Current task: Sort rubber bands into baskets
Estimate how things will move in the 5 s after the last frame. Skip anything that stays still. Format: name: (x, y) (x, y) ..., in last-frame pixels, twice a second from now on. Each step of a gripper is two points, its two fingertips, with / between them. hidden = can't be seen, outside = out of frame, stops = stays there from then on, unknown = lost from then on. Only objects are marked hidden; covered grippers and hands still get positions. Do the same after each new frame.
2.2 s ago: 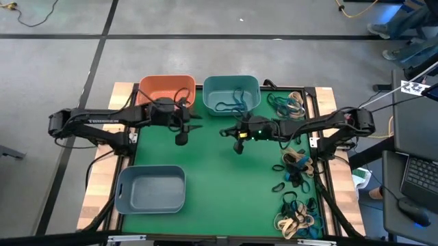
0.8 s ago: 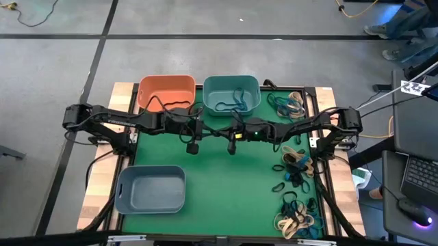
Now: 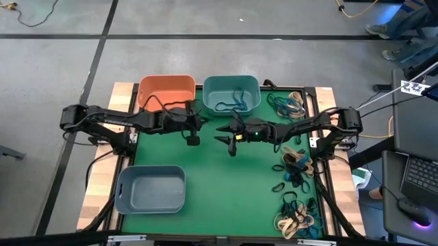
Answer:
tan rubber band: (294, 156) (294, 156) (294, 156) (294, 156) (294, 156) (294, 156) (294, 156) (294, 156) (294, 156) (286, 150) (252, 144)
robot's left gripper: (209, 118)/(209, 119) (191, 97)/(191, 98) (173, 97)/(174, 98) (176, 97)/(180, 103) (181, 100)/(185, 107) (181, 100)/(185, 107) (182, 100)/(185, 106) (182, 100)/(185, 106) (182, 100)/(185, 106) (183, 101)/(186, 107) (189, 112)/(192, 119)
robot's right gripper: (215, 137)/(216, 130) (215, 137)/(217, 130) (216, 137)/(218, 130) (215, 137)/(217, 130) (224, 137)/(225, 129) (256, 141)/(259, 134) (279, 151)/(284, 146) (281, 156)/(287, 151) (281, 154)/(285, 149) (274, 147)/(274, 147) (238, 144)/(238, 143)

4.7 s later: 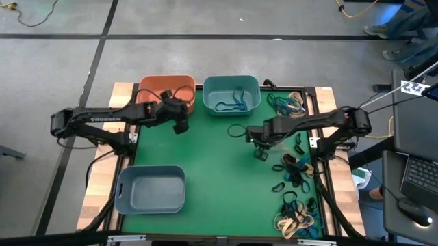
tan rubber band: (281, 145) (232, 143) (210, 155) (202, 157) (201, 156) (201, 158) (190, 166) (172, 178) (168, 178) (166, 180) (174, 184)
robot's left gripper: (185, 104)/(188, 111) (194, 121)/(196, 128) (200, 137)/(202, 145) (204, 149)/(203, 157) (206, 150)/(206, 156) (204, 159)/(204, 159) (196, 161)/(196, 162) (168, 179)/(168, 179) (166, 182)/(166, 183) (169, 177)/(167, 181) (178, 165)/(176, 173)
robot's right gripper: (261, 144)/(262, 143) (228, 142)/(228, 141) (211, 152)/(211, 152) (202, 156)/(202, 156) (200, 155)/(200, 155) (201, 159)/(201, 158) (205, 165)/(203, 154) (208, 174)/(205, 163) (212, 181)/(209, 170) (213, 180)/(211, 169) (219, 173)/(218, 162)

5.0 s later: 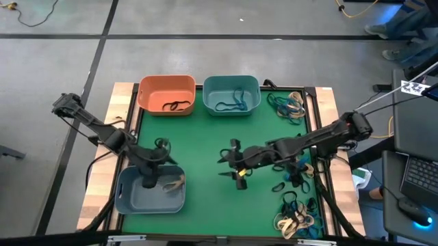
small black rubber band: (278, 167) (278, 167) (278, 167) hidden hidden hidden hidden (244, 161) (237, 158) stops
robot's left gripper: (178, 165)/(176, 173) (194, 153)/(193, 162) (200, 146)/(200, 153) (200, 146)/(201, 154) (200, 146)/(201, 154) (200, 146)/(201, 154) (201, 146)/(201, 154) (201, 146)/(201, 154) (201, 143)/(202, 151) (186, 112)/(190, 119) (170, 96)/(175, 101)
robot's right gripper: (219, 173)/(218, 162) (246, 145)/(250, 136) (263, 150)/(267, 142) (274, 167)/(278, 159) (275, 170)/(279, 163) (276, 170)/(278, 165) (266, 165)/(267, 164) (247, 162)/(247, 161) (237, 158)/(237, 157) stops

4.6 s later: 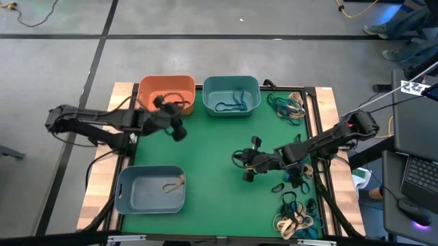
small black rubber band: (235, 157) (235, 158) (235, 158) (235, 158) (234, 158) (231, 157) (223, 151) (221, 152) (219, 154) (218, 156) (218, 158)
robot's left gripper: (182, 107)/(187, 113) (170, 97)/(175, 102) (165, 99)/(170, 103) (166, 100)/(170, 104) (170, 99)/(175, 103) (183, 106)/(187, 112) (203, 126)/(203, 133) (212, 142)/(212, 150) (216, 145)/(215, 152) (216, 147)/(215, 155) (221, 150)/(220, 158)
robot's right gripper: (235, 158)/(236, 157) (235, 159)/(235, 158) (235, 159)/(235, 158) (235, 159)/(235, 158) (235, 159)/(235, 158) (231, 158)/(231, 158) (222, 152)/(223, 151) (218, 145)/(218, 144) (218, 152)/(218, 151) (216, 157)/(216, 156) (216, 159)/(216, 158)

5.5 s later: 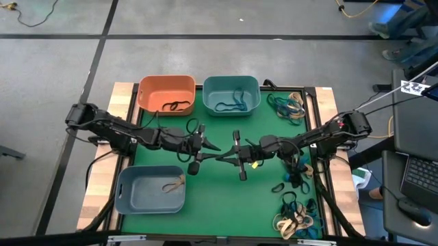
robot's left gripper: (220, 151)/(220, 156) (220, 151)/(219, 156) (221, 150)/(219, 158) (220, 156)/(220, 157) (220, 157)/(220, 157) (219, 157)/(219, 157) (217, 157)/(217, 158) (213, 153)/(212, 160) (211, 151)/(209, 158) (211, 154)/(209, 161) (214, 154)/(212, 162)

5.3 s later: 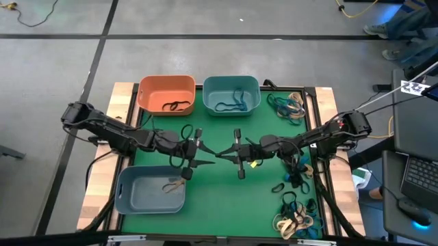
small black rubber band: (218, 156) (218, 158) (218, 159) (215, 155) (213, 151) (211, 147) hidden hidden hidden (177, 105) (177, 106)
robot's left gripper: (217, 155)/(215, 163) (218, 156)/(216, 164) (220, 157)/(218, 163) (219, 159)/(219, 159) (218, 156)/(217, 156) (210, 146)/(210, 146) (190, 119)/(191, 119) (174, 95)/(175, 96) (166, 94)/(171, 98) (172, 99)/(176, 104) (184, 109)/(187, 115)

